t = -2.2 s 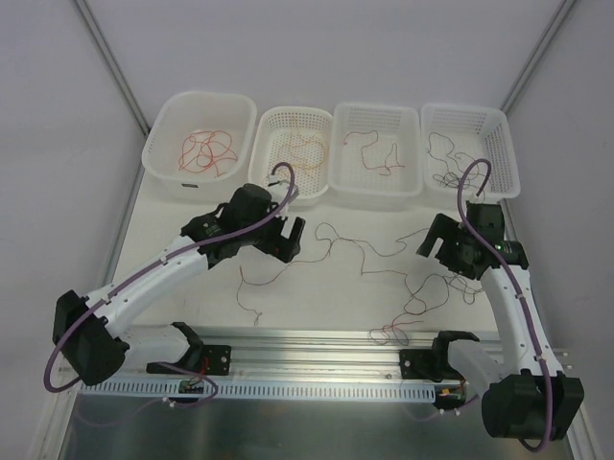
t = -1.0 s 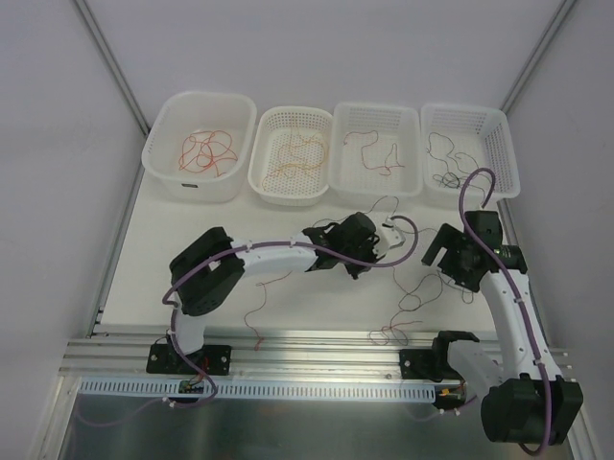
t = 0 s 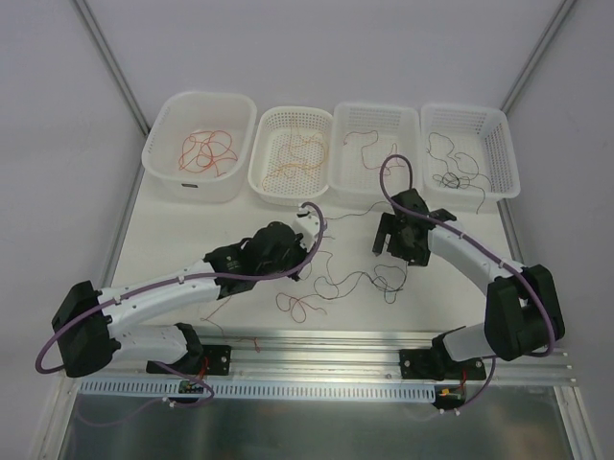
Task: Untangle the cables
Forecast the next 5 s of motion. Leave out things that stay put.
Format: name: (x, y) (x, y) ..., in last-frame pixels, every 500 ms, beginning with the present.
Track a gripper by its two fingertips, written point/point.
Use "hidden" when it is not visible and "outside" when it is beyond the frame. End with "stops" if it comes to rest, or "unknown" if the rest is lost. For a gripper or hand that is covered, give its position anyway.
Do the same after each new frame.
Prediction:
thin dark red cable: (271, 295) (262, 290) (235, 261) (223, 266) (219, 266) (236, 268) (246, 275) stops
thin black cable: (365, 264) (357, 257) (368, 239) (382, 231) (384, 219) (366, 245) (366, 253) (366, 253) (366, 253) (366, 256) (365, 259)
robot's left gripper: (310, 257)/(311, 258) (286, 240)/(287, 240) (199, 217)/(200, 217) (143, 233)/(145, 232) (139, 235)/(140, 234) (198, 255)/(207, 251) (229, 245)/(256, 247) (230, 257)/(261, 254) (190, 267)/(228, 260) (244, 258)/(276, 259) (282, 255)/(310, 256)
robot's right gripper: (378, 253)/(408, 262) (388, 277)/(394, 278) (442, 248)/(442, 248) (500, 217)/(500, 217) (506, 200)/(506, 200) (431, 256)/(450, 268) (392, 244)/(422, 245) (356, 263)/(379, 256) (340, 254)/(358, 242) (344, 254)/(344, 254) (337, 268)/(337, 268)

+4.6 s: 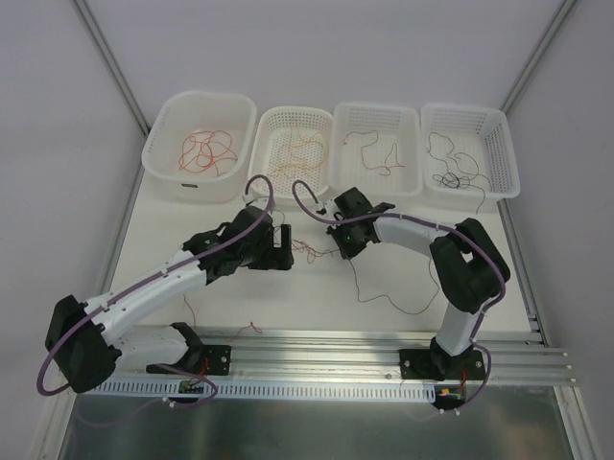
thin dark red cable: (249, 273) (245, 273) (241, 273) (221, 275) (208, 277) (217, 262) (222, 260) (230, 264) (228, 266) stops
thin black cable: (366, 257) (365, 259) (363, 262) (368, 264) (373, 244) (429, 218) (448, 231) (441, 257) stops
robot's left gripper: (261, 258)/(292, 260) (286, 255)/(312, 256) (295, 259)/(310, 258) (275, 247)/(277, 247) (187, 249)/(188, 249) (165, 255)/(167, 254) (202, 247)/(208, 245) (214, 253)/(231, 250) (211, 251)/(233, 248) stops
robot's right gripper: (343, 256)/(343, 256) (333, 271)/(333, 271) (330, 273)/(330, 273) (350, 269)/(350, 269) (428, 223)/(428, 223) (478, 171)/(478, 171) (445, 229)/(445, 229) (441, 257)/(466, 276) (443, 249)/(472, 266) (436, 253)/(464, 268) (431, 245)/(457, 261)

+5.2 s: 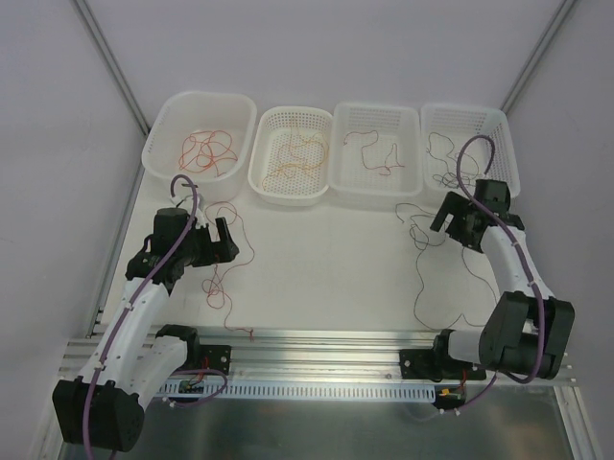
thin black cable: (441, 257) (439, 257) (439, 257) (442, 237) (444, 217) (443, 202) (439, 199) (437, 199) (437, 199) (447, 194) (458, 188)
robot's right gripper: (433, 228)/(462, 243) (406, 234)/(437, 239) (410, 236)/(431, 238) (419, 243)/(419, 243) (470, 150)/(470, 150) (505, 105)/(505, 105) (466, 130)/(498, 136) (409, 210)/(439, 209) (394, 248)/(421, 241) (406, 250)/(406, 250) (454, 152)/(454, 152)

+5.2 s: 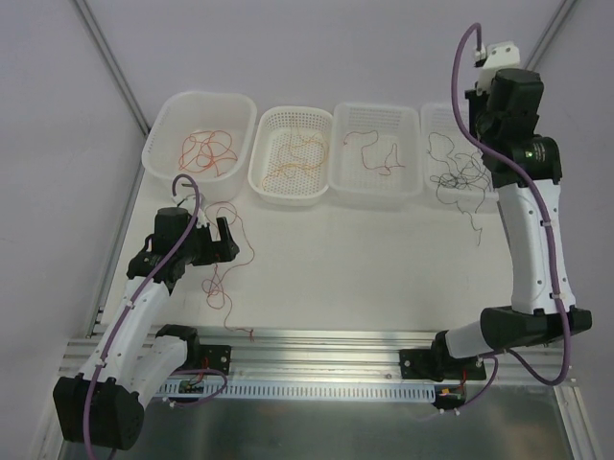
thin black cable: (461, 186) (468, 182) (463, 182) (468, 182) (466, 176) (464, 175) (464, 174) (464, 182) (455, 155) stops
robot's right gripper: (488, 115)/(488, 115) (496, 97)/(496, 97) (465, 146)/(493, 151) (452, 182)/(482, 187) (440, 212)/(468, 214) (443, 219)/(471, 218) (449, 221)/(463, 219) (452, 218)/(452, 218) (477, 139)/(477, 139) (479, 131)/(479, 131) (467, 149)/(499, 155)

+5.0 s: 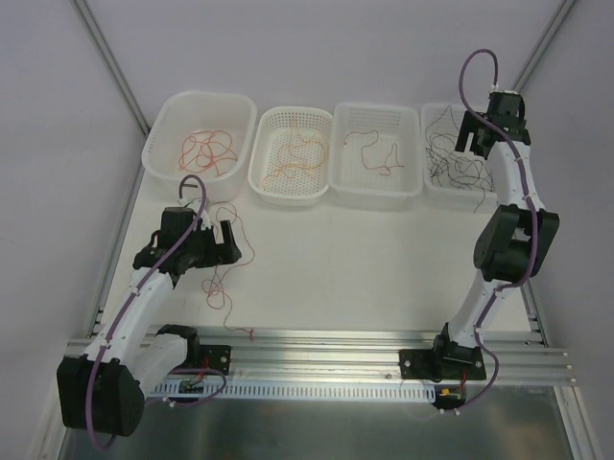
thin dark red cable: (226, 269) (226, 269) (226, 269) (239, 273) (274, 279) (322, 269) (328, 275) (329, 277) (335, 266) (375, 244) (385, 218)
robot's left gripper: (209, 257)/(240, 253) (204, 259)/(236, 253) (205, 275)/(233, 266) (228, 271)/(230, 271) (286, 263)/(287, 263) (320, 249)/(321, 249) (334, 257)/(335, 258) (336, 261)/(337, 262) (330, 254)/(335, 258) (288, 223)/(320, 236) (218, 230)/(252, 232)
robot's right gripper: (467, 148)/(500, 153) (445, 170)/(484, 176) (415, 228)/(448, 230) (410, 244)/(442, 245) (388, 256)/(415, 258) (368, 245)/(388, 255) (339, 238)/(359, 250) (327, 237)/(347, 248) (342, 237)/(342, 237) (363, 165)/(363, 165) (384, 110)/(384, 110)

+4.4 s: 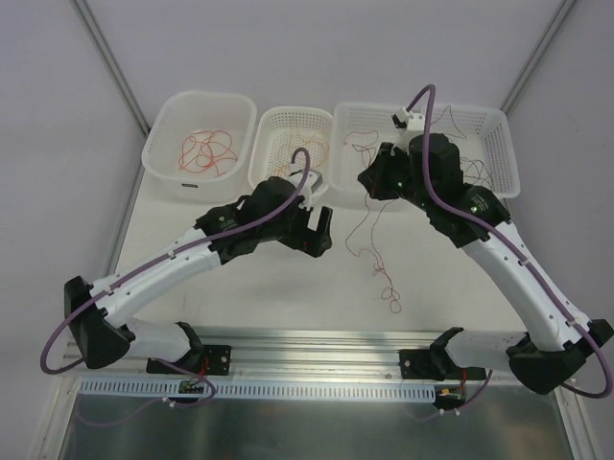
thin dark red cable: (374, 247) (384, 222) (391, 201) (388, 200) (385, 197) (378, 184) (378, 164) stops
robot's left gripper: (300, 228)/(331, 243) (223, 229)/(257, 231) (211, 240)/(245, 245) (208, 238)/(242, 242) (206, 237)/(240, 241) (205, 237)/(240, 241) (205, 237)/(240, 241) (205, 237)/(240, 241) (200, 232)/(236, 235) (135, 241)/(176, 235) (117, 271)/(156, 260)
robot's right gripper: (361, 176)/(361, 176) (382, 111)/(382, 111) (377, 130)/(404, 125) (383, 207)/(411, 201) (379, 246)/(398, 242) (390, 211)/(390, 211) (398, 125)/(398, 125) (376, 148)/(405, 146) (449, 124)/(492, 129) (540, 240)/(596, 256) (509, 281)/(558, 294)

